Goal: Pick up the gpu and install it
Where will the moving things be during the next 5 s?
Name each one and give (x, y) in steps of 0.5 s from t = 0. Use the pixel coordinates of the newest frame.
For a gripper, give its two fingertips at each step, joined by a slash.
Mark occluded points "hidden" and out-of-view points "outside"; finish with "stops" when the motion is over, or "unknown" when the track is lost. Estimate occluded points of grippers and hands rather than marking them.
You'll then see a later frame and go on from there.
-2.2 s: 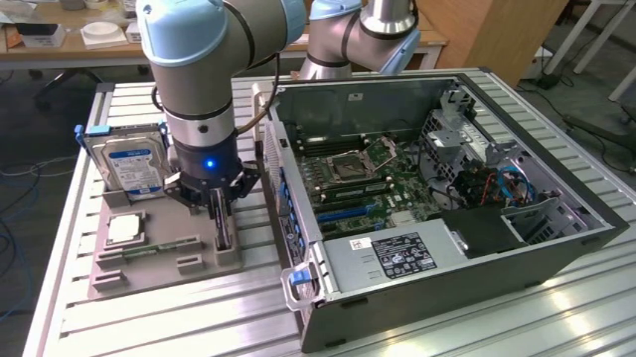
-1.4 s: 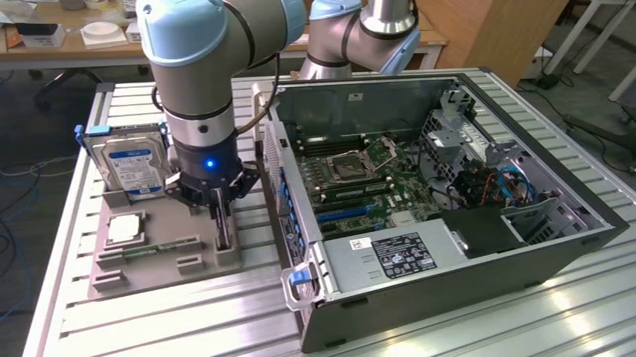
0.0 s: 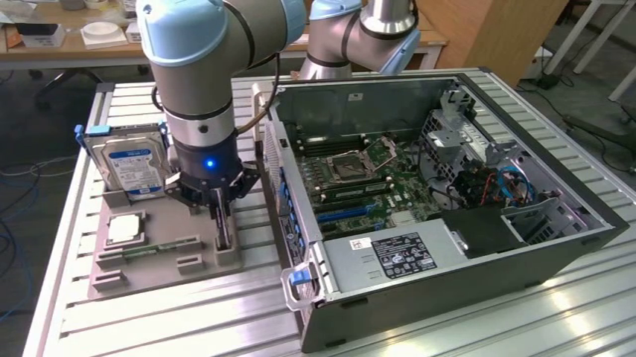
graphics card: (221, 215) (220, 210) (218, 204) (217, 198) (216, 193) (215, 188) (215, 184) (214, 180) (214, 176) (213, 170) (212, 164)
gripper: (227, 210)/(216, 213) (226, 204)/(215, 206) (225, 199)/(214, 201) (224, 193)/(212, 195) (223, 188)/(211, 191) (222, 185)/(211, 187) (222, 181)/(210, 183) (221, 177)/(209, 180) (220, 174)/(208, 176) (220, 169)/(207, 172) (219, 164)/(206, 166)

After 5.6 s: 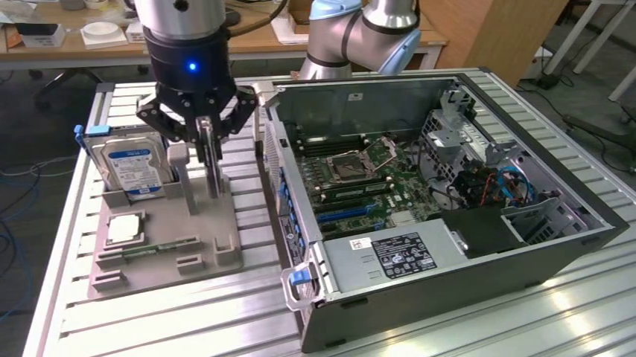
graphics card: (211, 157) (209, 148) (207, 139) (205, 128) (205, 121) (205, 118) (206, 115) (206, 112) (207, 109) (215, 108) (224, 107)
gripper: (218, 157)/(205, 159) (216, 150)/(203, 152) (215, 142)/(201, 144) (213, 133)/(199, 135) (212, 124)/(197, 126) (211, 118)/(196, 120) (211, 117)/(196, 118) (211, 115)/(196, 117) (216, 115)/(201, 116) (223, 114)/(208, 116) (232, 113)/(217, 115)

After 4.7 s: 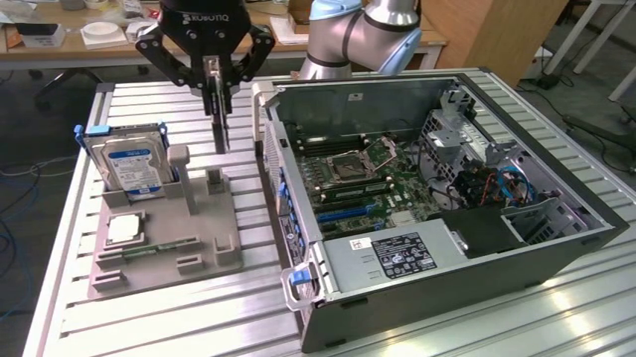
graphics card: (218, 107) (228, 106) (237, 106) (245, 105) (253, 105) (260, 105) (267, 105) (272, 105) (278, 105) (285, 105) (292, 105)
gripper: (226, 114)/(211, 115) (236, 113)/(221, 114) (244, 112)/(230, 113) (252, 111)/(238, 113) (258, 111)/(244, 112) (265, 110)/(251, 112) (270, 110)/(256, 111) (275, 110)/(262, 111) (280, 110)/(267, 111) (286, 109)/(273, 111) (293, 109)/(280, 110)

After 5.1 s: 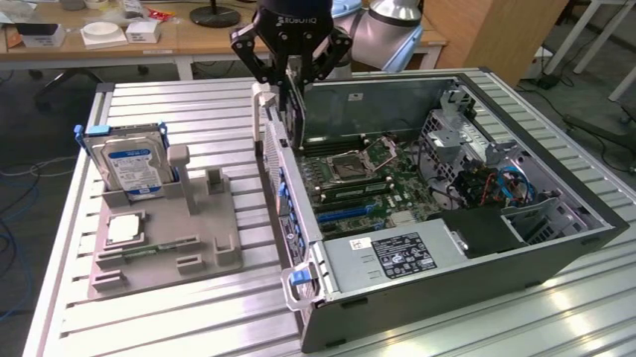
graphics card: (293, 105) (301, 105) (307, 105) (314, 105) (319, 105) (324, 105) (329, 105) (334, 105) (339, 105) (345, 105) (350, 105)
gripper: (294, 109)/(281, 110) (302, 108)/(289, 110) (308, 108)/(296, 109) (314, 108)/(302, 109) (320, 107)/(307, 108) (324, 107)/(312, 109) (329, 107)/(316, 108) (333, 107)/(321, 108) (338, 106)/(326, 108) (344, 106)/(332, 107) (349, 106)/(337, 107)

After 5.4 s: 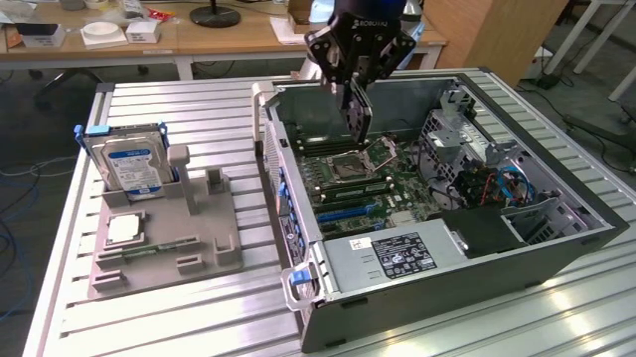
graphics card: (355, 105) (359, 105) (364, 105) (370, 105) (377, 105) (384, 105) (390, 105) (397, 105) (404, 105) (410, 105) (417, 106)
gripper: (353, 106)/(341, 107) (357, 107)/(345, 108) (362, 107)/(350, 108) (369, 106)/(357, 107) (376, 106)/(364, 107) (382, 106)/(371, 107) (389, 106)/(378, 107) (396, 106)/(385, 107) (402, 106)/(391, 107) (410, 106)/(399, 107) (416, 106)/(406, 107)

